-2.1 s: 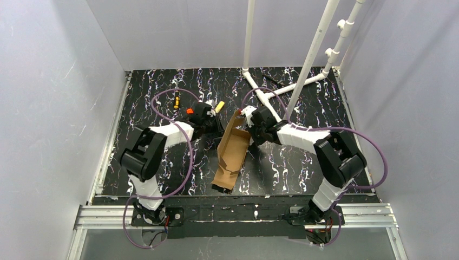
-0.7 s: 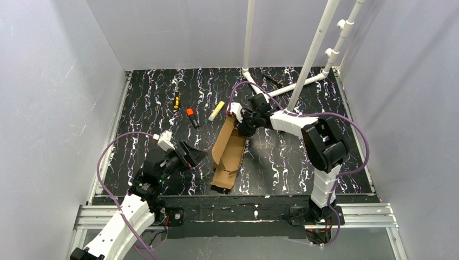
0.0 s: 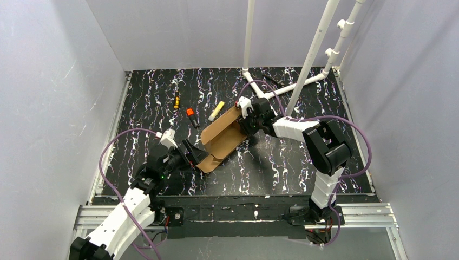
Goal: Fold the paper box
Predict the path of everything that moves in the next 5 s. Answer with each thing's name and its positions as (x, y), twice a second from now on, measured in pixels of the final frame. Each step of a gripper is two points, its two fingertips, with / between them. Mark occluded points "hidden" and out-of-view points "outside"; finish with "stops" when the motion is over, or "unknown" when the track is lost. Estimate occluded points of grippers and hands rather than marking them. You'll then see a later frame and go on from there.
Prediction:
brown cardboard box: (223, 139) (223, 139) (223, 139) (223, 139) (223, 139) (221, 136) (226, 129) (228, 125) (228, 126) (230, 130) (230, 132)
robot's left gripper: (195, 157)/(208, 152) (192, 158)/(206, 154) (191, 157)/(205, 153) (185, 164)/(198, 156) (190, 165)/(198, 160) (186, 160)/(198, 155) (194, 139)/(202, 139) (199, 135)/(212, 131) (191, 140)/(206, 132) (197, 147)/(211, 137) (204, 147)/(207, 145)
robot's right gripper: (241, 131)/(245, 127) (245, 130)/(253, 120) (248, 123)/(246, 104) (223, 129)/(214, 113) (222, 124)/(221, 123) (224, 121)/(224, 121) (233, 121)/(233, 121) (233, 112)/(233, 112) (233, 114)/(233, 114) stops

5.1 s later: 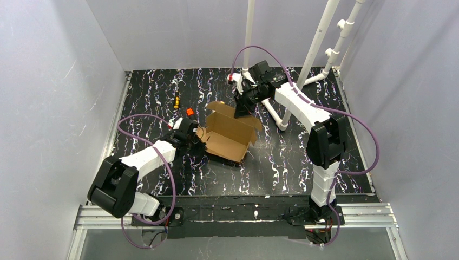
brown cardboard box: (230, 133) (231, 140) (230, 142) (230, 142) (230, 142) (229, 142) (232, 142) stops
robot's left gripper: (204, 148)/(206, 147) (201, 155)/(203, 154) (192, 153)/(207, 144) (177, 141)/(193, 133) (185, 136)/(197, 131) (195, 136)/(196, 136) (196, 150)/(196, 150) (196, 149)/(196, 149) (198, 151)/(199, 151) (201, 152)/(202, 152) (210, 151)/(211, 150)
robot's right gripper: (234, 117)/(235, 116) (237, 121)/(242, 112) (239, 125)/(244, 116) (245, 122)/(251, 108) (253, 136)/(254, 118) (254, 153)/(251, 136) (241, 160)/(239, 145) (229, 169)/(227, 159) (232, 173)/(231, 166) (231, 167)/(231, 167) (231, 167)/(231, 167)

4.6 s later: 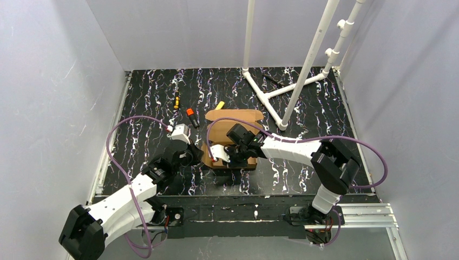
robot's left gripper: (202, 151)/(203, 151) (211, 151)/(213, 150) (210, 153)/(218, 152) (198, 152)/(208, 150) (177, 162)/(182, 160) (189, 165)/(190, 164) (200, 157)/(202, 156) (204, 160)/(207, 157) (206, 158)/(210, 155) (208, 157)/(212, 154) (211, 156)/(216, 152)

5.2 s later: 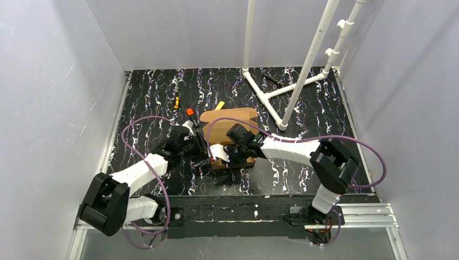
brown cardboard box: (229, 139) (229, 139) (227, 137) (223, 134) (220, 133) stops
robot's left gripper: (211, 155)/(216, 152) (207, 159)/(213, 156) (210, 158)/(212, 157) (204, 154)/(205, 154) (196, 151)/(198, 151) (196, 151)/(200, 150) (196, 149)/(199, 149) (198, 147)/(200, 147) (193, 148)/(207, 144) (188, 145)/(203, 140) (195, 138)/(205, 135)
robot's right gripper: (231, 166)/(231, 166) (230, 166)/(230, 166) (230, 167)/(230, 167) (238, 169)/(235, 158) (245, 150)/(246, 138) (242, 143)/(246, 133) (242, 142)/(246, 133) (243, 142)/(247, 133) (245, 144)/(250, 137) (253, 157)/(249, 143) (229, 168)/(229, 168)

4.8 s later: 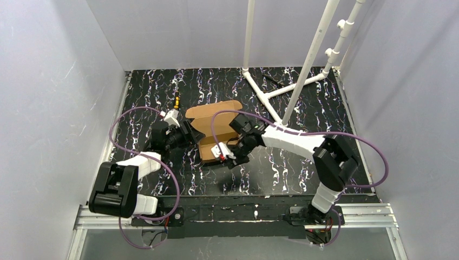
robot's left gripper: (195, 137)/(205, 134) (202, 132)/(204, 132) (205, 140)/(206, 140) (204, 142)/(205, 142) (205, 141)/(206, 141) (207, 141)/(207, 141) (203, 142)/(212, 143) (191, 147)/(204, 138) (206, 151)/(220, 142) (212, 153)/(213, 152) (209, 144)/(210, 144)
robot's right gripper: (229, 168)/(229, 168) (222, 166)/(222, 166) (223, 165)/(223, 165) (239, 173)/(235, 169) (252, 144)/(256, 134) (243, 138)/(248, 134) (246, 133)/(246, 133) (249, 128)/(249, 128) (249, 129)/(249, 129) (247, 130)/(247, 130) (245, 131)/(247, 130)

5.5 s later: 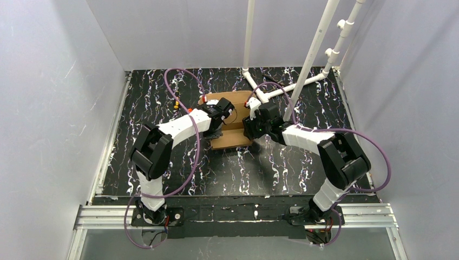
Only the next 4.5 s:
black marker with orange cap: (193, 118) hidden hidden (193, 119) (193, 119) (193, 119) (192, 119) (183, 131) (208, 134) (228, 137)
robot's left gripper: (209, 137)/(210, 137) (201, 134)/(217, 134) (185, 135)/(198, 126) (178, 124)/(190, 113) (180, 121)/(192, 115) (185, 119)/(195, 115) (188, 121)/(192, 120) (178, 130)/(183, 129) (192, 137)/(196, 136) (228, 122)/(231, 124)
robot's right gripper: (245, 133)/(252, 128) (249, 135)/(255, 125) (254, 144)/(257, 127) (256, 147)/(258, 129) (256, 147)/(258, 129) (256, 147)/(258, 129) (256, 147)/(258, 129) (256, 148)/(257, 131) (257, 152)/(257, 134) (258, 153)/(257, 135)

